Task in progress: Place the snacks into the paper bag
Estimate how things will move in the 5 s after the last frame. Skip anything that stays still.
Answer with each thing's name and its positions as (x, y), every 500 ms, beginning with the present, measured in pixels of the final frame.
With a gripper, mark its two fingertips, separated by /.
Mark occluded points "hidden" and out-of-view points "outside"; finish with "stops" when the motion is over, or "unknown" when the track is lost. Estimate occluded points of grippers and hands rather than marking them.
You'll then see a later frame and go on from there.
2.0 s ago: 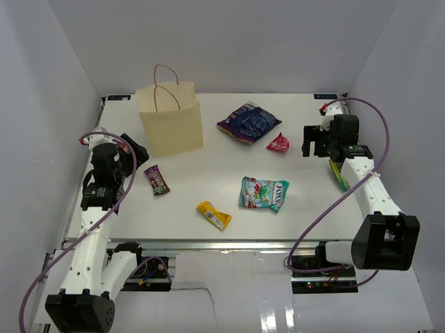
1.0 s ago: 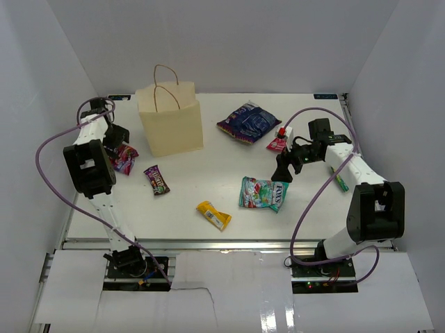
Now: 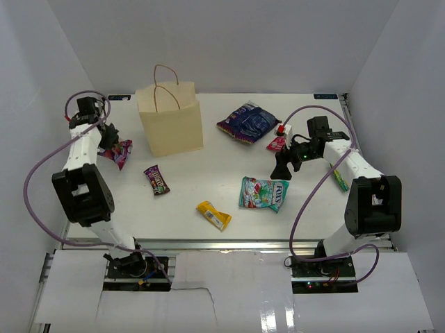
purple and pink candy bag: (115, 151) (113, 93) (147, 58) (158, 76) (165, 103) hidden hidden hidden hidden hidden hidden
teal Fox's candy bag: (264, 194) (264, 194) (264, 194) (264, 194) (264, 194) (264, 194) (263, 194) (260, 192) (243, 160) (193, 85) (170, 75)
robot's left gripper: (114, 144)/(115, 143) (111, 91)/(112, 90) (150, 58)/(151, 57) (156, 74)/(157, 74) (153, 91)/(161, 81) (144, 89)/(159, 78) (120, 140)/(139, 129) (142, 181)/(157, 167) (145, 183)/(159, 169) (147, 187)/(161, 173) (148, 189)/(162, 175)
robot's right gripper: (271, 177)/(278, 163) (271, 175)/(277, 161) (270, 175)/(277, 161) (271, 175)/(277, 161) (271, 176)/(277, 162) (262, 172)/(272, 161) (258, 190)/(262, 172) (257, 189)/(258, 186) (242, 150)/(243, 149) (202, 66)/(203, 65) (180, 69)/(182, 67)

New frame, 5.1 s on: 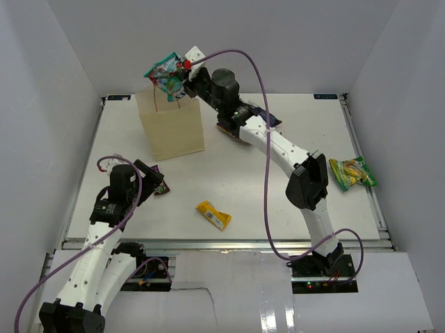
purple-brown M&M's packet: (156, 180) (156, 180) (156, 180) (154, 182) (149, 131) (145, 77) hidden hidden hidden hidden hidden
small red snack packet: hidden hidden (278, 144) hidden hidden hidden hidden (278, 144) (269, 138) (235, 111) (184, 87)
robot's left gripper: (148, 189)/(162, 175) (152, 190)/(165, 176) (149, 185)/(163, 175) (152, 181)/(156, 179) (128, 145)/(133, 142) (152, 78)/(157, 78) (146, 77)/(167, 80) (128, 139)/(150, 135) (148, 171)/(165, 162) (170, 185)/(183, 177) (177, 199)/(188, 189)
robot's right gripper: (177, 73)/(181, 70) (174, 82)/(187, 68) (240, 151)/(247, 133) (256, 167)/(263, 152) (258, 164)/(265, 150) (258, 167)/(266, 151) (263, 153)/(277, 145) (274, 140)/(290, 137) (278, 143)/(280, 142) (247, 121)/(248, 119) (174, 75)/(176, 73)

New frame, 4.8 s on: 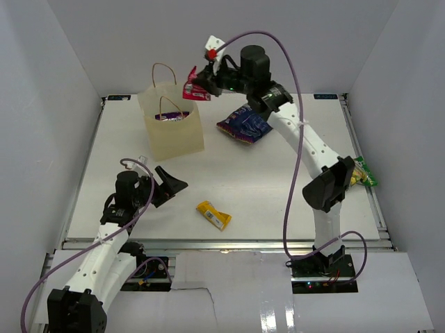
small red snack packet: (195, 87) (169, 87) hidden hidden hidden hidden hidden hidden hidden hidden hidden
yellow snack bar: (213, 216) (213, 216) (213, 216) (213, 215) (210, 203) (195, 87) (173, 74) (186, 108) stops
green and yellow candy bag: (353, 173) (353, 173) (353, 173) (353, 173) (353, 173) (353, 173) hidden (353, 173) (354, 173) (336, 163) (263, 112)
robot's left gripper: (175, 193)/(187, 184) (179, 203)/(189, 193) (187, 215)/(196, 203) (200, 214)/(211, 203) (205, 199)/(207, 197) (192, 83)/(195, 84) (168, 62)/(171, 63) (150, 76)/(172, 76) (133, 124)/(156, 122) (134, 142)/(156, 138) (138, 150)/(159, 146)
robot's right gripper: (194, 80)/(195, 77) (168, 80)/(171, 77) (201, 105)/(212, 89) (261, 158)/(273, 145) (272, 154)/(285, 142) (274, 156)/(288, 144) (282, 159)/(297, 148) (314, 159)/(338, 154) (334, 173)/(356, 163) (331, 168)/(332, 167) (261, 109)/(261, 108)

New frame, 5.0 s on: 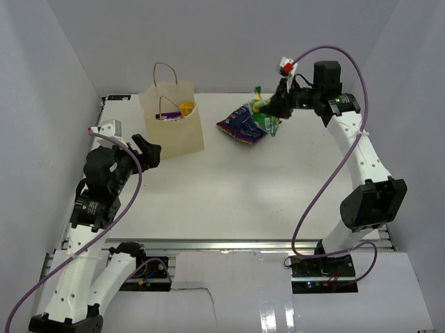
green and yellow candy bag: (265, 113) (194, 68) (187, 99) (181, 123) (180, 123) (180, 123) (180, 123) (180, 123) (180, 123) (180, 123) hidden
large dark blue chip bag: (249, 123) (249, 123) (249, 123) (249, 123) (249, 123) (249, 123) (248, 124) (237, 105) (207, 78) (174, 87) (164, 99)
robot's left gripper: (138, 150)/(159, 146) (136, 156)/(156, 150) (137, 159)/(157, 153) (138, 159)/(158, 152) (143, 159)/(163, 154) (150, 160)/(168, 154) (150, 161)/(168, 155) (149, 161)/(167, 156) stops
robot's right gripper: (260, 109)/(261, 108) (189, 60)/(190, 60) (173, 66)/(181, 65) (178, 72)/(190, 68) (231, 123)/(246, 109) (240, 143)/(254, 127) (247, 140)/(250, 137) (243, 102)/(246, 100) (215, 63)/(218, 60) (171, 82)/(173, 78) (170, 88)/(173, 84)

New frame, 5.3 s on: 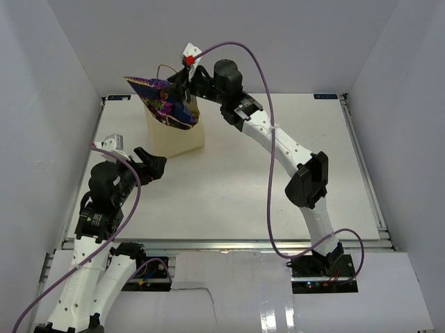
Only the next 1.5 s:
large dark blue chip bag: (163, 102) (170, 117) stops
robot's right gripper: (163, 87)/(168, 78) (185, 75)/(199, 56) (270, 148)/(285, 139) (292, 153)/(313, 145)

